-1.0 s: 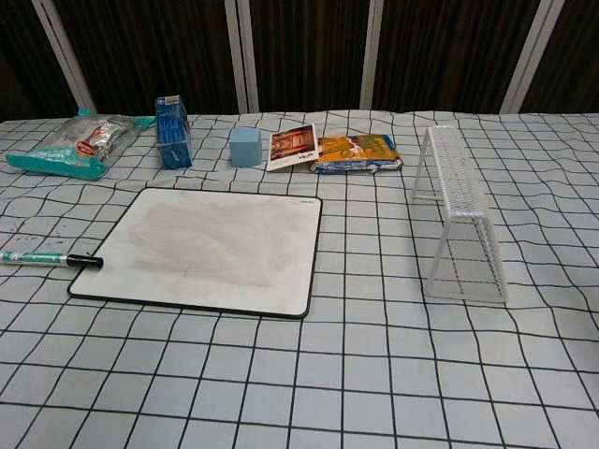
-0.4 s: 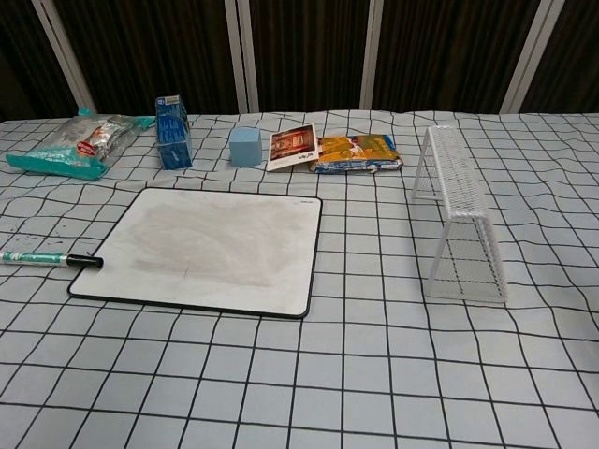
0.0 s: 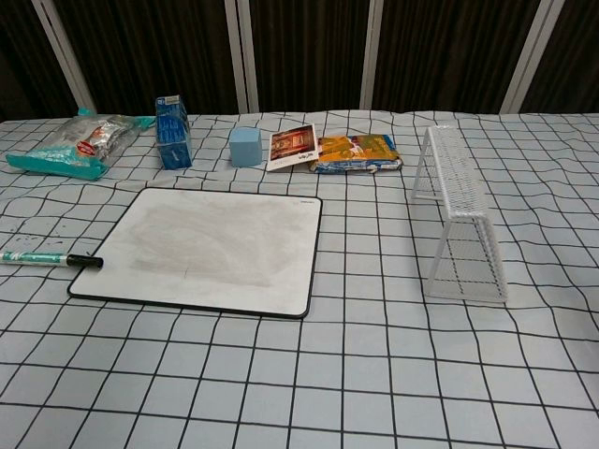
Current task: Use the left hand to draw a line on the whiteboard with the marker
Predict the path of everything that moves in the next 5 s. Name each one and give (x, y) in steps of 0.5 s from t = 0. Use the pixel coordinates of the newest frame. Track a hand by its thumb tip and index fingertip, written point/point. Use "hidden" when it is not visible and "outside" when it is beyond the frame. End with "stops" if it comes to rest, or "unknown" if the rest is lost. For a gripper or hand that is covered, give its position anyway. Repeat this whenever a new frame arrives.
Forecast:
green and white marker with black cap: (44, 259) (44, 259) (44, 259) (44, 259) (53, 245) (116, 192) (206, 156) (236, 164) (242, 177) (243, 192) (242, 201)
left robot hand: outside outside (13, 266)/(28, 242) (44, 268)/(55, 250) (62, 254)/(67, 237) (124, 199)/(124, 180) (212, 159)/(207, 140) (243, 166)/(238, 151) (250, 179)/(245, 164) (250, 194)/(247, 178) (249, 204)/(247, 187)

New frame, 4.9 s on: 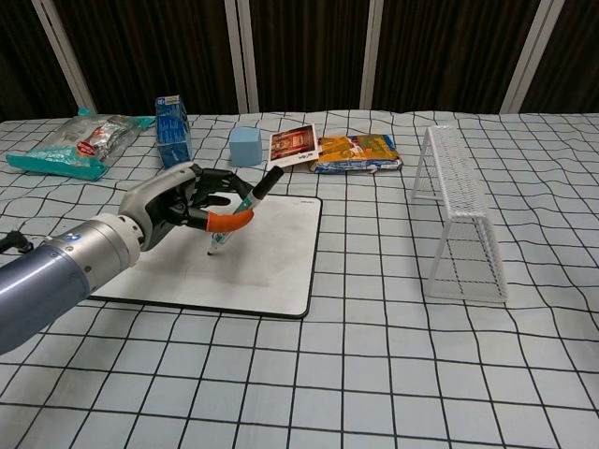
green and white marker with black cap: (244, 210) (231, 164) (240, 166) (249, 185) (248, 183) (246, 183) (241, 189) (195, 185) (162, 112) (124, 137) (54, 239)
left robot hand: (252, 213)/(250, 196) (238, 168)/(235, 151) (246, 171)/(244, 153) (256, 189)/(255, 173) (254, 186)/(251, 170) (253, 186)/(249, 170) (248, 192)/(245, 175) (202, 187)/(200, 171) (168, 116)/(164, 99) (136, 146)/(135, 127) (66, 248)/(71, 230)

